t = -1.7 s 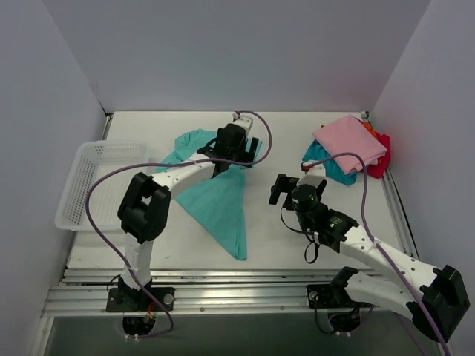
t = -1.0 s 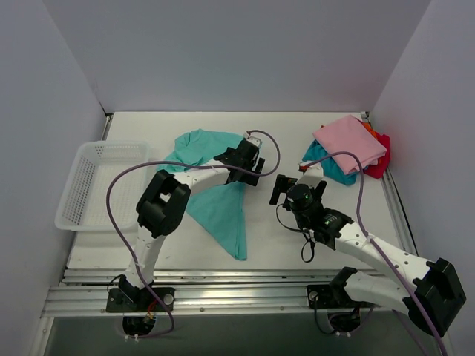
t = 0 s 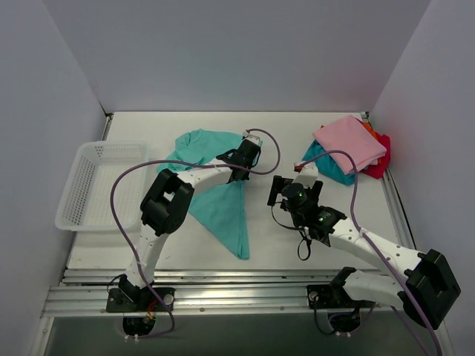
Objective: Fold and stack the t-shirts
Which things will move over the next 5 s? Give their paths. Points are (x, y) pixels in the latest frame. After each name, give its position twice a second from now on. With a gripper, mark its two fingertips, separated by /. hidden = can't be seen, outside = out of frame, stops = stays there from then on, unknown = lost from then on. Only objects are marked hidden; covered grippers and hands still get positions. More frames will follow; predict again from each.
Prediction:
teal t-shirt: (212, 185) (212, 185) (209, 189) (205, 194) (203, 196) (202, 196) (200, 197) (200, 197) stops
robot's left gripper: (239, 172)/(241, 172) (221, 169)/(221, 169) (170, 190)/(170, 190) (151, 218)/(151, 218) stops
robot's right gripper: (273, 191)/(299, 194) (272, 191)/(298, 194) (261, 196)/(286, 196) (200, 145)/(225, 146) (192, 153)/(213, 153) (185, 154)/(204, 154) (181, 158)/(196, 158) (190, 160)/(190, 160) (187, 158)/(195, 158) (195, 158)/(199, 158) (199, 158)/(207, 158)

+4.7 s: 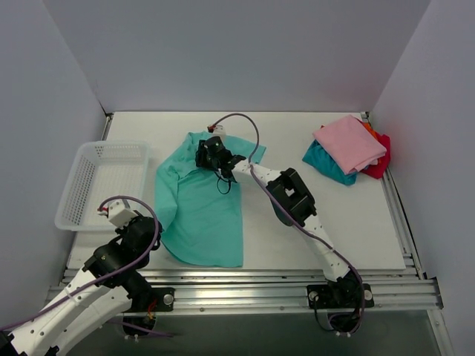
teal t-shirt: (203, 199) (204, 199) (204, 199) (204, 199) (205, 198) (208, 197) (227, 170) (268, 209) (235, 212) (233, 196) (235, 190)
robot's left gripper: (151, 221)/(151, 221) (151, 221)/(151, 221) (151, 221)/(151, 221) (151, 221)/(151, 221) (151, 221)/(151, 221) (151, 205)/(151, 205) (150, 170)/(150, 170) (109, 160)/(109, 160) (156, 136)/(156, 136) (167, 148)/(167, 148) (154, 136)/(166, 125)
robot's right gripper: (197, 158)/(203, 158) (204, 158)/(208, 158) (205, 157)/(208, 157) (206, 159)/(208, 159) (207, 161)/(207, 161) (222, 122)/(222, 122) (324, 85)/(324, 85) (418, 72)/(418, 72) (281, 87)/(281, 87) (271, 117)/(271, 117) (266, 104)/(285, 112)

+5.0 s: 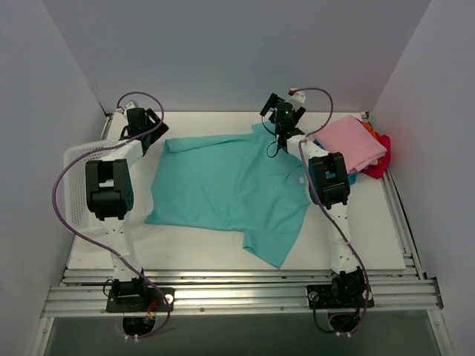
white plastic basket: (110, 185) (112, 189) (112, 189) (112, 189) (111, 190) (111, 190) (111, 190) (111, 190) (111, 190) (107, 197) (105, 199)
robot's left gripper: (154, 136)/(166, 125) (163, 128)/(175, 119) (174, 148)/(184, 138) (167, 155)/(177, 143) (170, 156)/(178, 145) (171, 154)/(174, 150) (172, 153)/(172, 153) (164, 127)/(164, 127) (161, 144)/(172, 131) (161, 146)/(173, 132) (163, 151)/(174, 138)
robot's right gripper: (266, 104)/(285, 112) (284, 96)/(305, 107) (287, 109)/(307, 120) (290, 108)/(309, 120) (294, 108)/(313, 121) (297, 110)/(315, 124) (298, 112)/(316, 125) stops

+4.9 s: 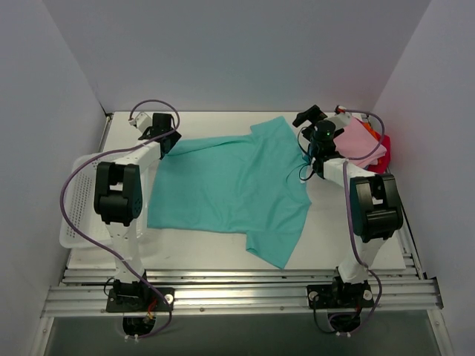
robot's left gripper: (163, 151)/(174, 137) (165, 155)/(176, 142) (172, 151)/(173, 150) (171, 139)/(171, 139) (166, 130)/(177, 114) (152, 118)/(167, 102) (179, 152)/(201, 142) (183, 187)/(207, 179) (177, 192)/(200, 183) (172, 198)/(194, 188) (167, 205)/(189, 194)
robot's right gripper: (300, 114)/(316, 127) (299, 116)/(316, 130) (300, 117)/(316, 130) (299, 119)/(315, 133) (300, 119)/(316, 133) (294, 122)/(312, 136) (269, 135)/(293, 147) (266, 225)/(289, 232) (269, 251)/(292, 261) (254, 248)/(272, 256) (271, 258)/(271, 258)

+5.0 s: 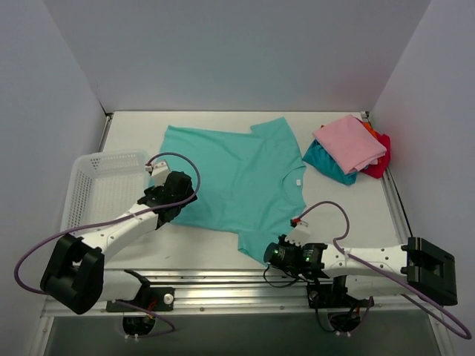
teal t-shirt: (234, 187) (238, 185) (242, 188) (243, 191) (243, 191) (243, 191) (243, 191) (243, 191) (243, 191) (242, 189) (240, 184)
robot's left gripper: (167, 205)/(189, 194) (163, 225)/(185, 213) (159, 233)/(181, 220) (168, 234)/(191, 221) (165, 272)/(187, 258) (161, 264)/(183, 250) (161, 259)/(183, 245) (169, 256)/(190, 243) (180, 248)/(181, 247) (183, 245)/(183, 245) (185, 228)/(185, 228)
robot's right gripper: (271, 258)/(271, 258) (291, 241)/(291, 241) (305, 232)/(305, 232) (314, 221)/(314, 221) (307, 221)/(307, 221) (306, 216)/(306, 216) (306, 216)/(306, 216) (307, 215)/(307, 215) (308, 216)/(308, 216) (311, 216)/(311, 216) (304, 194)/(304, 194)

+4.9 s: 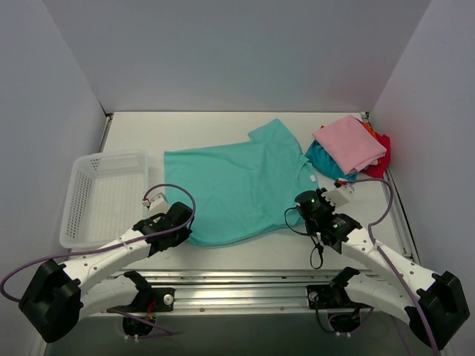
teal t-shirt: (240, 186) (239, 179) (243, 176) (243, 174) stops
white plastic basket: (105, 199) (105, 199) (105, 199) (105, 198) (102, 197) (100, 196) (98, 193) (96, 189) stops
robot's left gripper: (185, 233)/(185, 233) (183, 210)/(183, 210) (183, 200)/(183, 200) (179, 196)/(179, 196) (172, 198)/(179, 189) (168, 195)/(174, 186) (160, 192)/(167, 180) (145, 169)/(152, 157) (144, 172)/(151, 159) stops
robot's right gripper: (306, 200)/(306, 200) (299, 179)/(299, 179) (292, 167)/(292, 167) (287, 157)/(287, 157) (287, 161)/(287, 161) (290, 156)/(290, 156) (279, 147)/(296, 161) (283, 137)/(300, 154) (273, 159)/(285, 170) (274, 166)/(278, 170) (275, 167)/(275, 167)

